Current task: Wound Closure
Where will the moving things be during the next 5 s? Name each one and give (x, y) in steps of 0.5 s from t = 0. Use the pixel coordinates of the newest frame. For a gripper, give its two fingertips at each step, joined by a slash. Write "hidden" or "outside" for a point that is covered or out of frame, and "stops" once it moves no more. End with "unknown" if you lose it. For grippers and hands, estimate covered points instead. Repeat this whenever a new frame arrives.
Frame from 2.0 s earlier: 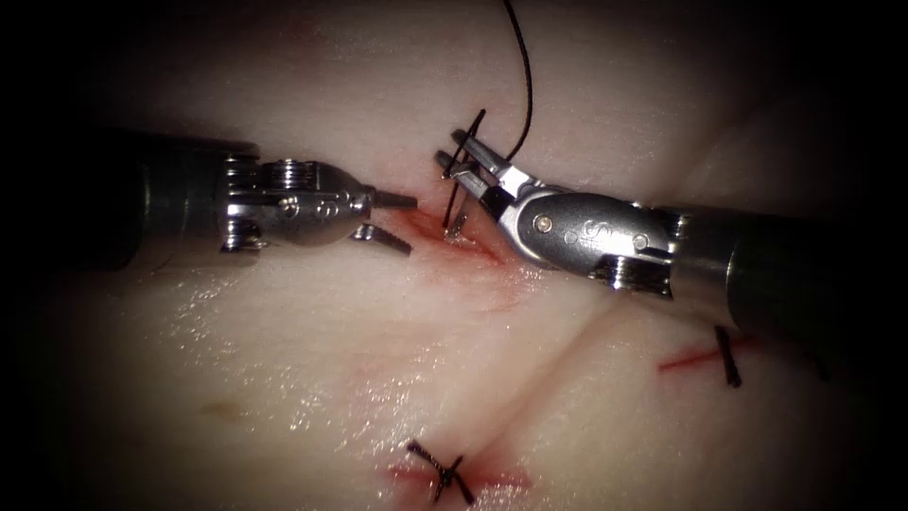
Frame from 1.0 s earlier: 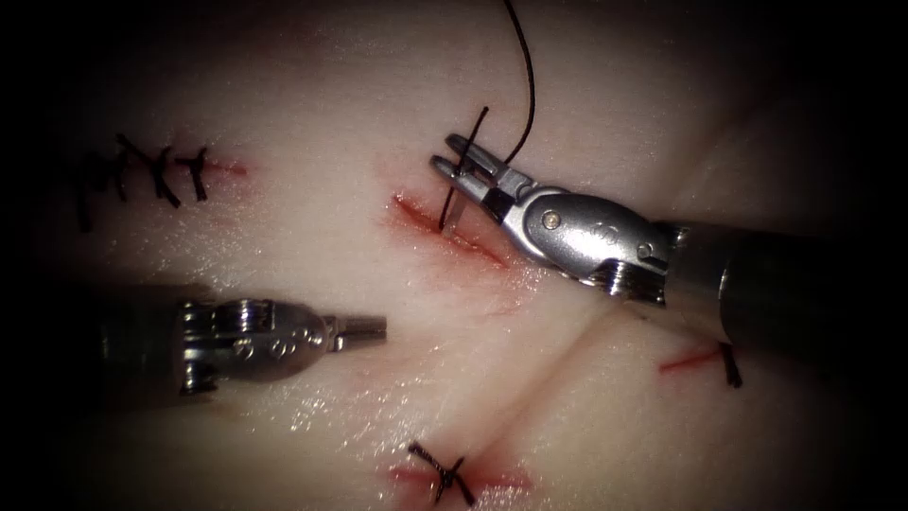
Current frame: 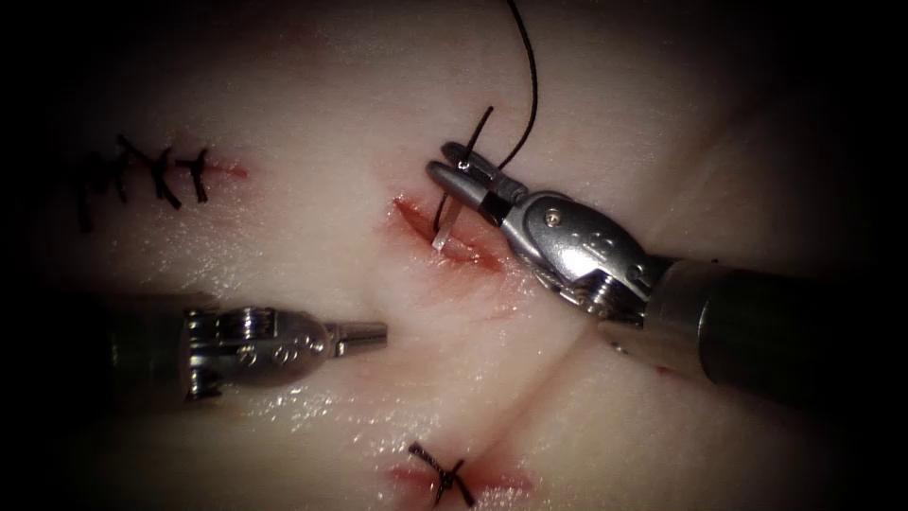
curved metal suture needle: (448, 216) (444, 228) (437, 241) (424, 255) (423, 274) (408, 298) (410, 292) (423, 265) (431, 247) (431, 245) (433, 269)
black suture thread: (502, 122) (503, 124) (502, 126) (496, 133) (495, 142) (499, 144) (503, 141) stops
left gripper: (387, 328)/(387, 343) (388, 329)/(388, 344) (387, 332)/(387, 347) (381, 341)/(381, 357) (377, 349)/(377, 365) (378, 341)/(378, 358) (378, 325)/(378, 344) (378, 303)/(376, 327) (387, 290)/(384, 316) (410, 291)/(407, 313) (412, 308)/(406, 332)
right gripper: (444, 146)/(428, 168) (443, 152)/(428, 171) (439, 160)/(423, 179) (418, 181)/(405, 198) (416, 203)/(403, 217) (398, 232)/(391, 244) (431, 234)/(422, 253) (497, 218)/(482, 252) (533, 215)/(517, 252) (525, 230)/(516, 255) (525, 250)/(521, 259)

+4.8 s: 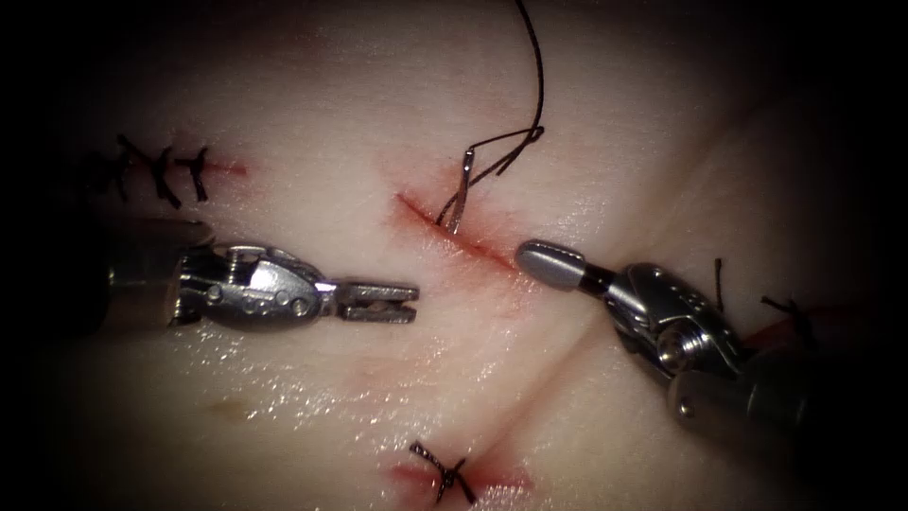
curved metal suture needle: (433, 246) (433, 304) (385, 391) (346, 425) (333, 438) (310, 436) (283, 430) (252, 425) (194, 376) (144, 288) (143, 263)
black suture thread: (508, 132) (506, 145) (480, 178) (473, 185) (471, 185) (463, 198) (452, 214) (435, 241) (396, 260) (373, 220) (363, 223)
left gripper: (418, 292)/(414, 315) (402, 332)/(393, 356) (359, 417)/(346, 444) (314, 456)/(298, 484) (290, 477)/(274, 507) (266, 484)/(253, 509) (239, 487)/(231, 509) (211, 495)/(205, 509) (159, 456)/(157, 472) (112, 359)/(118, 398) (111, 330)/(118, 368)
right gripper: (521, 246)/(516, 255) (532, 255)/(528, 265) (518, 278)/(514, 289) (459, 261)/(436, 335) (423, 250)/(398, 337) (404, 277)/(386, 342) (389, 313)/(377, 350) (363, 365)/(357, 379) (350, 384)/(334, 432) (394, 290)/(365, 382) (397, 288)/(374, 359)

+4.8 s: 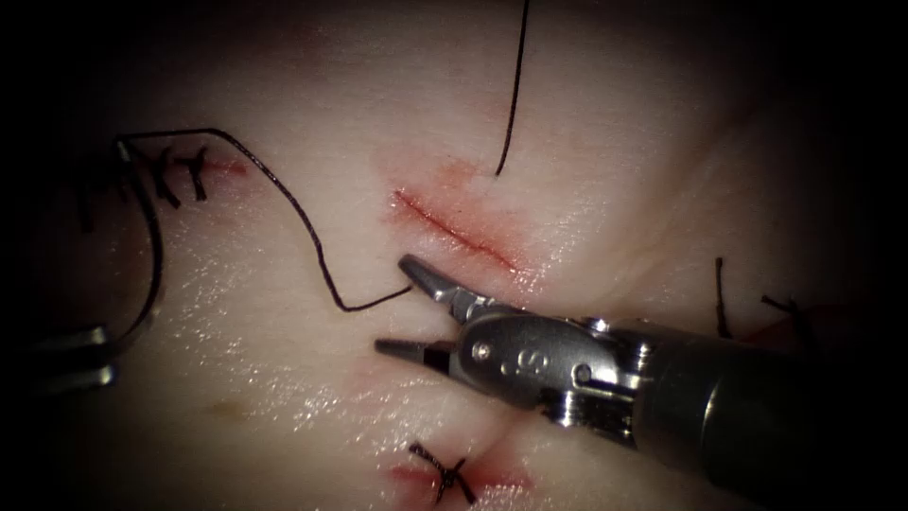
curved metal suture needle: (139, 265) (148, 258) (157, 251) (148, 247) (132, 230) (148, 234) (165, 238) (161, 242) (157, 245) (155, 249) (156, 253)
black suture thread: (362, 213) (364, 238) (366, 263) (360, 288) (348, 281) (331, 275) (315, 270) (311, 270) (307, 270) (303, 268) (297, 264)
left gripper: (105, 335)/(112, 373) (120, 323)/(128, 361) (135, 311)/(143, 348) (126, 307)/(135, 344) (106, 288)/(116, 325) (128, 293)/(138, 329) (149, 298)/(160, 332) (145, 302)/(156, 336) (141, 306)/(152, 340) (141, 306)/(150, 339) (144, 302)/(154, 331)
right gripper: (402, 260)/(375, 345) (391, 329)/(373, 380) (380, 399)/(372, 414) (342, 453)/(336, 467) (377, 407)/(372, 419) (485, 287)/(454, 322) (592, 168)/(536, 226) (562, 148)/(525, 188) (532, 128)/(513, 150) (527, 124)/(513, 147) (562, 144)/(528, 195)

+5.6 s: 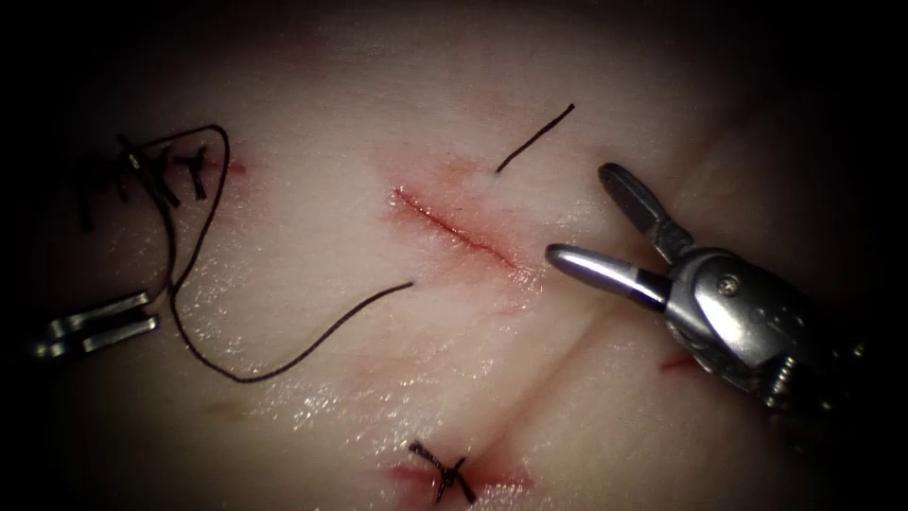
curved metal suture needle: (157, 258) (162, 261) (162, 261) (162, 261) (139, 264) (124, 275) (146, 307) (198, 270) (260, 238) (245, 294) (231, 350)
black suture thread: (291, 258) (295, 255) (295, 255) (295, 255) (290, 257) (289, 264) (306, 284) (336, 268) (375, 260) (398, 254) (421, 248)
left gripper: (149, 297)/(157, 322) (68, 358)/(70, 363) (130, 219)/(141, 252) (187, 105)/(218, 180) (185, 110)/(202, 153) (188, 119)/(194, 137) (222, 132)/(229, 153) (296, 98)/(304, 123) (373, 97)/(379, 121) (356, 162)/(361, 186) (338, 228)/(344, 252)
right gripper: (603, 168)/(546, 253) (582, 216)/(529, 299) (576, 238)/(521, 322) (580, 263)/(525, 351) (567, 274)/(512, 362) (537, 285)/(491, 360) (430, 295)/(419, 315) (293, 308)/(288, 330) (194, 351)/(193, 375) (272, 262)/(245, 312) (350, 174)/(298, 250)

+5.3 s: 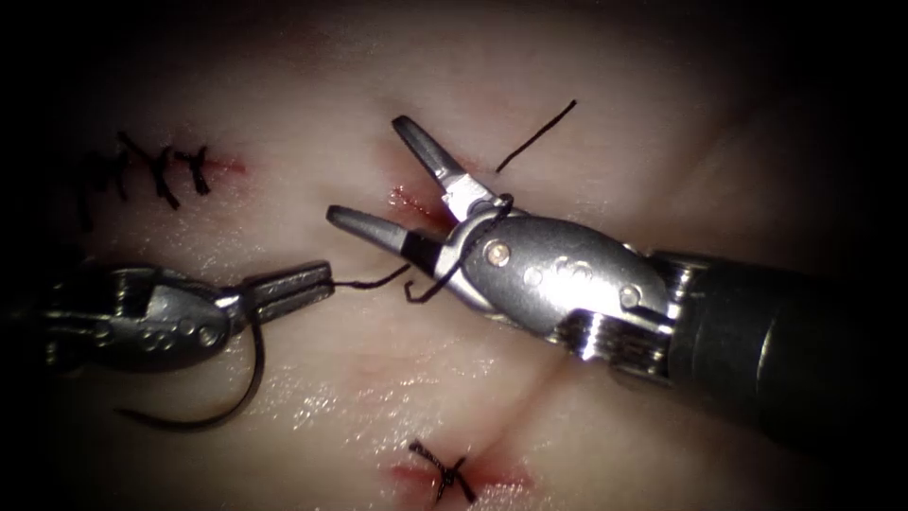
curved metal suture needle: (223, 383) (235, 336) (246, 289) (256, 261) (250, 258) (244, 285) (238, 345) (247, 362) (258, 371) (263, 362) (289, 341)
black suture thread: (436, 244) (427, 235) (419, 225) (420, 224) (424, 230) (441, 234) (450, 246) (463, 243) (471, 245) (477, 234) (495, 217)
left gripper: (328, 267)/(333, 291) (347, 209)/(352, 234) (366, 151)/(371, 176) (383, 136)/(388, 161) (384, 152)/(385, 176) (383, 194)/(384, 217) (377, 260)/(380, 281) (379, 273)/(380, 295) (389, 280)/(391, 302) (394, 261)/(397, 285) (421, 233)/(424, 257)
right gripper: (397, 121)/(329, 213) (378, 153)/(324, 241) (359, 186)/(318, 269) (345, 203)/(315, 285) (342, 197)/(313, 293) (375, 185)/(339, 285) (406, 179)/(365, 277) (441, 172)/(392, 261) (459, 179)/(406, 263) (474, 167)/(413, 241) (520, 149)/(453, 210)

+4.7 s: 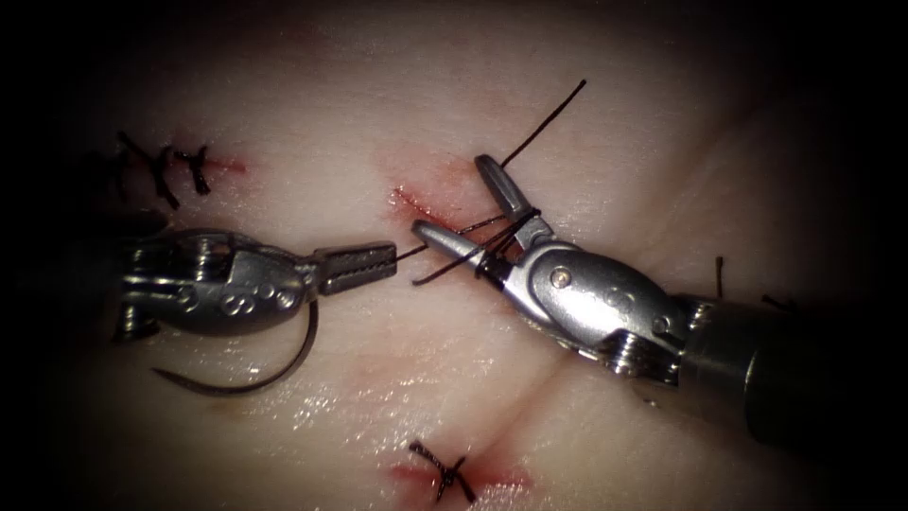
curved metal suture needle: (264, 353) (306, 332) (325, 297) (341, 267) (344, 255) (335, 256) (304, 236) (297, 148) (291, 60) hidden hidden
black suture thread: (480, 227) (505, 210) (507, 186) (508, 165) (507, 156) (498, 169) (471, 188) (457, 179) (443, 170) (442, 185) (441, 200)
left gripper: (394, 247)/(397, 271) (438, 224)/(441, 248) (456, 182)/(459, 207) (470, 146)/(473, 169) (473, 132)/(476, 155) (463, 132)/(466, 155) (433, 126)/(434, 149) outside outside outside outside
right gripper: (480, 158)/(414, 226) (548, 143)/(480, 199) (556, 119)/(488, 166) (562, 95)/(495, 136) (555, 81)/(501, 116) (526, 104)/(514, 113) (487, 149)/(474, 158) (462, 192)/(449, 200) (437, 236)/(423, 243) (418, 276)/(404, 284) (399, 316)/(385, 324)

